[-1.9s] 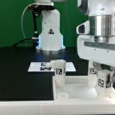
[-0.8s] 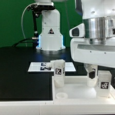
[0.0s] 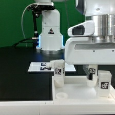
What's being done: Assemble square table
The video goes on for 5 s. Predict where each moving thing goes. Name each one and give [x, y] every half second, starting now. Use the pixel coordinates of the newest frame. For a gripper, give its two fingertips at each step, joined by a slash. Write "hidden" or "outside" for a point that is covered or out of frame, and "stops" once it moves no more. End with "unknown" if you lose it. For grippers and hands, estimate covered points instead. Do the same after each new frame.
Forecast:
gripper: [93, 80]/[114, 80] [98, 79]/[109, 81] [103, 79]/[107, 82] [100, 79]/[114, 84] [94, 80]/outside [98, 82]/outside [98, 81]/[109, 83] [102, 81]/[107, 84] [97, 80]/outside [92, 82]/outside [95, 81]/[111, 81]

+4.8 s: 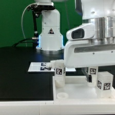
gripper: [93, 82]/[114, 80] [98, 81]/[109, 81] [102, 80]/[109, 83] [104, 80]/[108, 83] [104, 79]/[107, 85] [101, 79]/[112, 86] [97, 67]/[109, 71] [95, 68]/[106, 73] [73, 54]/[79, 55] [71, 54]/[77, 57] [52, 48]/[54, 52]

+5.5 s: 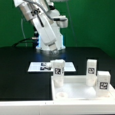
white table leg with tags: [56, 64] [56, 64] [56, 64] [56, 64] [56, 64] [56, 64] [56, 64] [51, 63] [47, 63] [44, 64] [40, 67]
gripper: [53, 50]/[56, 54] [51, 51]/[58, 55] [50, 53]/[57, 57] [49, 52]/[55, 56] [47, 57]/[52, 62] [51, 61]/[56, 67] [53, 63]/[56, 66] [48, 63]/[50, 66] [47, 63]/[48, 65] [41, 64]/[40, 67] [37, 66]/[33, 70]

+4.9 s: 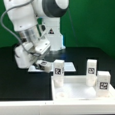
white table leg with tags: [43, 65] [27, 71] [29, 72] [22, 73] [15, 74] [14, 74] stops
gripper: [41, 65]/[37, 68] [29, 69]/[23, 73] [31, 70]/[25, 73] [18, 71]/[11, 74] [18, 70]/[7, 76] [20, 65]/[5, 73] [21, 56]/[10, 67] [25, 53]/[22, 64] [25, 54]/[29, 62] [25, 57]/[39, 59] [15, 62]/[33, 59]

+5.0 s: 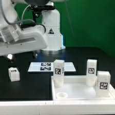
white table leg with tags: [14, 74] [14, 74] [14, 74] [14, 74] [14, 74] [14, 74] [14, 74] [14, 63] [21, 57] [30, 54] [36, 59]
gripper: [15, 62]/[33, 59] [10, 65]/[28, 60] [4, 67]/[22, 64] [6, 68]/[24, 66] [6, 70]/[24, 68] [7, 74]/[24, 72] [11, 74]/[19, 73] [10, 59]/[18, 58] [11, 58]/[20, 58] [25, 49]/[35, 48] [34, 49]/[45, 49]

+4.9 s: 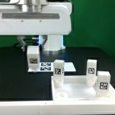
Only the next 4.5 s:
white table leg with tags: [34, 59] [43, 62] [53, 66] [54, 68] [54, 72] [60, 77] [62, 81] [61, 83] stops
gripper: [28, 51]/[38, 50] [35, 47]/[47, 47] [45, 54]/[56, 53] [50, 58]/[62, 58] [49, 62]/[60, 63] [56, 66]/[67, 66] [57, 71]/[68, 71] [56, 73]/[67, 74] [52, 72]/[72, 73] [46, 72]/[71, 72]

